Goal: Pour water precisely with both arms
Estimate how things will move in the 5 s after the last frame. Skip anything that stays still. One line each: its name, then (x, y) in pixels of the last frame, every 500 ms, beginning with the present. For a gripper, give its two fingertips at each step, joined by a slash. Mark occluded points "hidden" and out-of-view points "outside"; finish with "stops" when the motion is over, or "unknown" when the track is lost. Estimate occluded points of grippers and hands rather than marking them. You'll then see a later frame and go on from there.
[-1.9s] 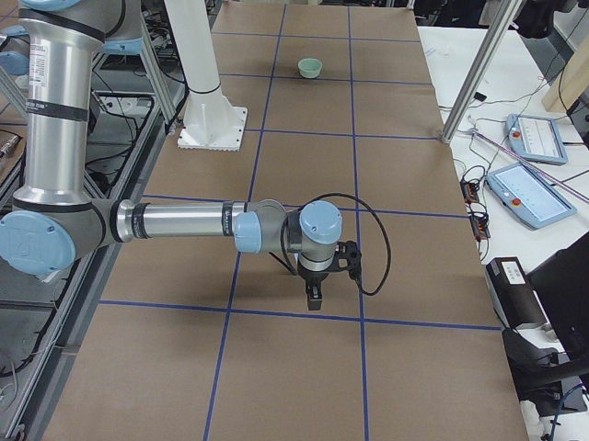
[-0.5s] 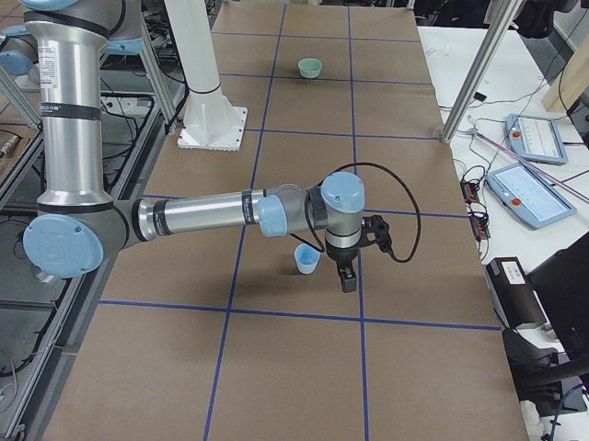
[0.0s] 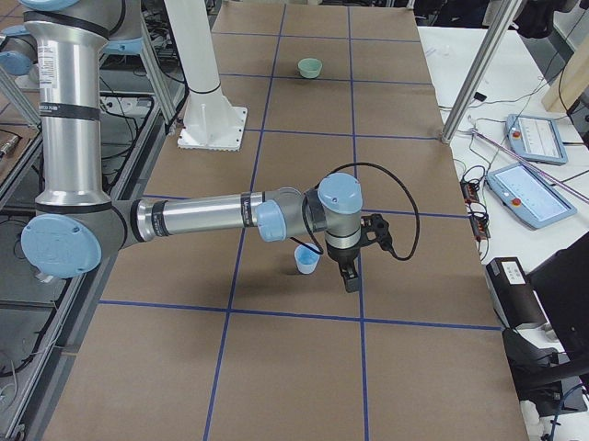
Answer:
pale green bowl: (310, 68) (310, 68) (310, 68) (310, 68) (311, 69) (311, 73) (316, 92) (321, 112) (324, 126) (323, 129) hidden
robot's left gripper: (349, 1)/(343, 7) (340, 31)/(337, 38) (328, 51)/(325, 58) (319, 59)/(315, 66) (316, 65)/(316, 67) (313, 65)/(313, 65) (322, 74)/(321, 74) (327, 105)/(327, 105) (326, 118)/(326, 119) (327, 118)/(327, 120) (340, 91)/(337, 99)

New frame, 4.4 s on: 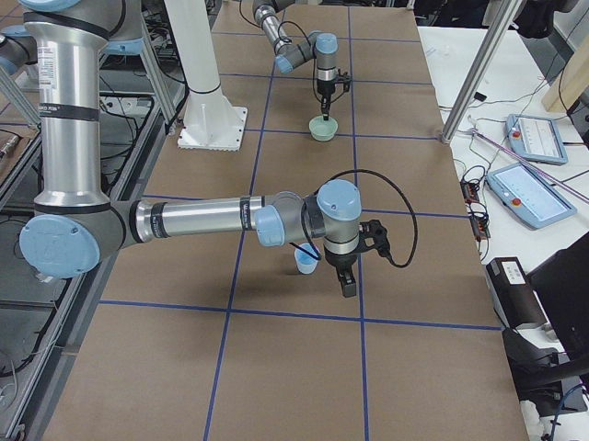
robot's left gripper: (326, 119)/(326, 120) (337, 102)/(335, 109) (344, 54)/(339, 64) (354, 10)/(345, 20) outside outside stops
robot's right gripper: (338, 263)/(347, 292) (339, 258)/(348, 288) (342, 234)/(346, 263) (335, 207)/(335, 234) (322, 187)/(316, 209) (313, 190)/(302, 208) (312, 207)/(298, 223) (315, 226)/(298, 242) (316, 243)/(298, 259) (316, 255)/(298, 270) (317, 259)/(299, 275)

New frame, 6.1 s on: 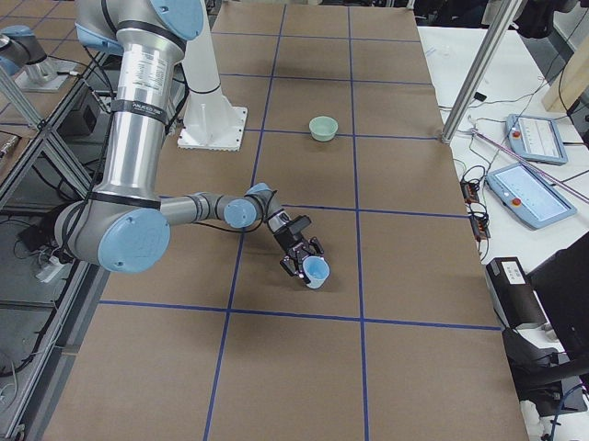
light blue cup: (315, 272) (330, 262) (334, 231) (337, 197) (338, 166) (331, 146) (324, 130) (319, 127) (314, 124) (309, 121) (307, 120)
robot's right gripper: (326, 272)/(311, 283) (342, 256)/(331, 269) (351, 223)/(348, 238) (347, 191)/(351, 205) (335, 162)/(346, 172) (322, 141)/(334, 150) (320, 127)/(332, 135) (316, 122)/(328, 130) (311, 122)/(322, 129) (306, 118)/(317, 125) (304, 120)/(315, 126)

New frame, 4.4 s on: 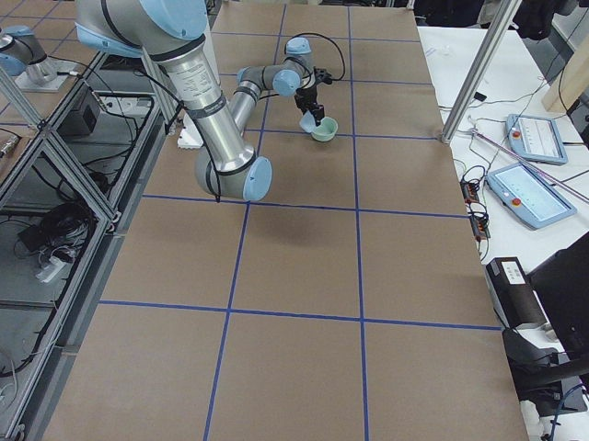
light blue cup: (310, 121) (307, 121) (306, 118) (306, 115) (306, 112) (308, 106) (308, 100) (313, 103) (318, 106) (325, 110) (334, 117)
robot's right gripper: (307, 119)/(318, 126) (304, 119)/(315, 126) (304, 120)/(314, 126) (305, 119)/(315, 124) (303, 114)/(313, 119) (303, 109)/(313, 113) (303, 103)/(313, 106) (307, 102)/(316, 104) (315, 104)/(325, 108) (323, 115)/(330, 123) (338, 121)/(341, 131)

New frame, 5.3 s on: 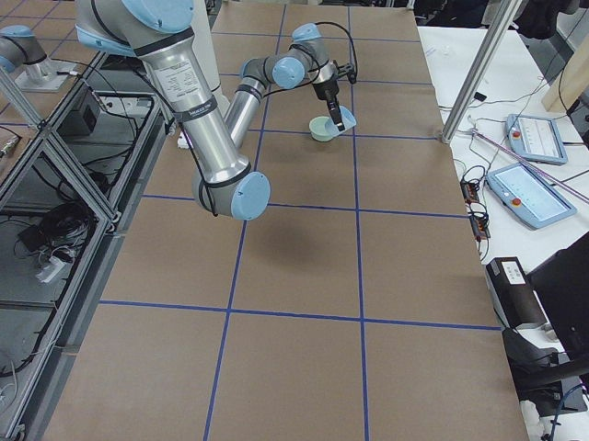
light blue cup: (340, 121) (345, 141) (343, 178) (336, 213) (332, 222) (328, 228) stops
robot's left gripper: outside (347, 6)/(344, 13) (351, 15)/(346, 21) (346, 39)/(339, 43) (344, 44)/(338, 49) (344, 44)/(338, 49) (344, 45)/(338, 49) (345, 45)/(339, 50) (342, 56)/(339, 61) (337, 72)/(336, 79) (335, 93)/(337, 103)
robot's right gripper: (346, 124)/(345, 134) (351, 146)/(347, 158) (348, 182)/(342, 194) (342, 212)/(336, 225) (337, 221)/(331, 235) (335, 225)/(329, 239) (336, 219)/(328, 238) (343, 206)/(336, 226) (357, 203)/(352, 222) (355, 221)/(357, 242) (345, 248)/(354, 273)

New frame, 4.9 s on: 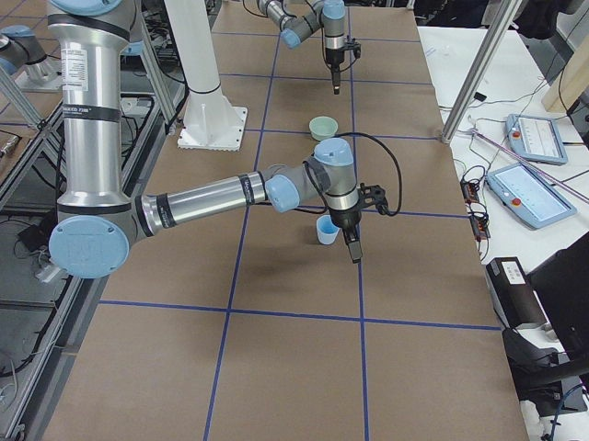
pale green bowl: (323, 129) (323, 129) (323, 129) (324, 123) (327, 102) (330, 81) (333, 64) (334, 57) stops
robot's left gripper: (335, 89)/(337, 98) (330, 105)/(332, 116) (323, 114)/(323, 123) (322, 120)/(322, 120) (328, 108)/(328, 108) (334, 78)/(334, 78) (337, 51)/(337, 51) (338, 44)/(338, 44) (340, 46)/(340, 47) (344, 41)/(339, 45) (355, 15)/(349, 22)
robot's right gripper: (348, 243)/(356, 267) (327, 272)/(337, 301) (319, 281)/(329, 311) (319, 282)/(328, 312) (317, 285)/(326, 315) (316, 287)/(324, 318) (316, 288)/(324, 319) stops

